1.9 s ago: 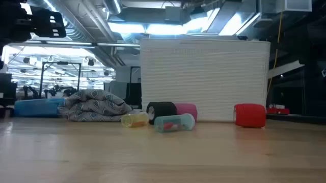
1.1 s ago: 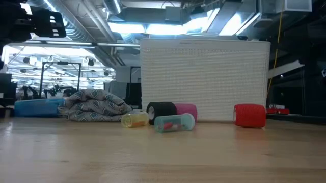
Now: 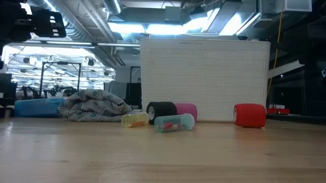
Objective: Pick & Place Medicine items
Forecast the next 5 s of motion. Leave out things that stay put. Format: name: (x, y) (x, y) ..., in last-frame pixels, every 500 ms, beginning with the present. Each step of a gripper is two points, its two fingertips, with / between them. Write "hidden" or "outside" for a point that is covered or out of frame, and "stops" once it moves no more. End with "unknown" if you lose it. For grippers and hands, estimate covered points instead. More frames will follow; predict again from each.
yellow pill bottle: (135, 120) (135, 120) (135, 120) (135, 120) (135, 120) (135, 120) (135, 120) (135, 120) (135, 120) (134, 120) (127, 120)
left gripper: outside outside outside outside outside (100, 31)/(92, 15) (121, 53)/(115, 44) (147, 77)/(137, 81) (155, 99)/(139, 102) (149, 110)/(133, 110) (152, 120)/(134, 114)

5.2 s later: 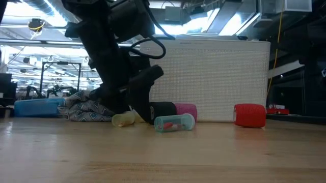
yellow pill bottle: (124, 119) (123, 119) (121, 119) (117, 119) (115, 119) (114, 119) (112, 119) (104, 88) (95, 49) (86, 9) hidden
left gripper: (153, 124)/(134, 116) (150, 123)/(130, 116) (144, 122)/(123, 116) (137, 121)/(116, 118) (133, 122)/(113, 119) (129, 122)/(111, 119) (126, 123)/(109, 119) (116, 95)/(102, 90) (104, 59)/(94, 54) (93, 23)/(86, 17) outside

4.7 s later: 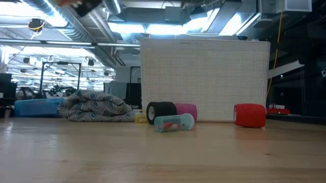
left gripper: (81, 16)/(75, 10) outside outside outside outside (112, 34)/(108, 37) (163, 64)/(157, 71) (187, 79)/(176, 84) (190, 101)/(176, 103) (192, 110)/(176, 110) (194, 120)/(177, 118)

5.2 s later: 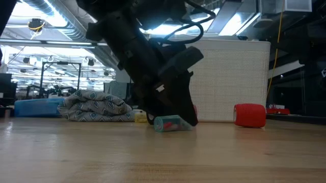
teal pill bottle: (174, 123) (173, 123) (143, 89) (99, 39) (39, 9) hidden hidden hidden hidden hidden hidden
left gripper: (196, 125)/(178, 121) (192, 127)/(180, 123) (161, 94)/(151, 91) (115, 44)/(107, 41) (54, 18)/(49, 15) outside outside outside outside (125, 63)/(122, 65) (146, 98)/(142, 97)

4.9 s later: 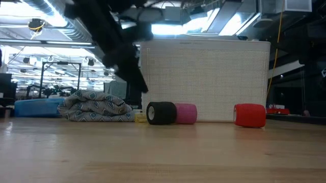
yellow pill bottle: (148, 117) (148, 117) hidden hidden hidden (129, 104) (73, 58) hidden hidden hidden hidden
black bandage roll: (161, 113) (161, 113) (161, 113) (165, 114) (172, 114) (180, 114) (191, 115) (185, 115) (179, 114) stops
left gripper: (147, 92)/(142, 91) (145, 114)/(143, 111) (144, 123)/(143, 119) (138, 121)/(138, 118) (127, 115)/(127, 112) (116, 110)/(116, 106) (56, 64)/(58, 60) outside outside outside (19, 18)/(16, 20)

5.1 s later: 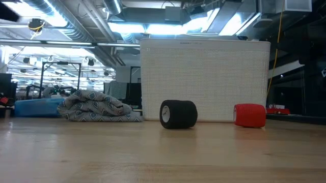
red bandage roll: (250, 115) (250, 115) (250, 115) (250, 115) (250, 115) (250, 115) (250, 115) (250, 115) (250, 115) (249, 115) (243, 112)
left gripper: (19, 18)/(16, 20) (80, 35)/(77, 37) (134, 39)/(131, 41) (131, 58)/(129, 60) (127, 64)/(125, 67) (127, 66)/(125, 69) stops
right gripper: outside outside outside (277, 38)/(270, 60) (275, 65)/(275, 89) (270, 88)/(275, 112) (263, 94)/(268, 115) (259, 96)/(264, 116) (251, 99)/(259, 117) (241, 102)/(257, 117) (236, 104)/(251, 107)

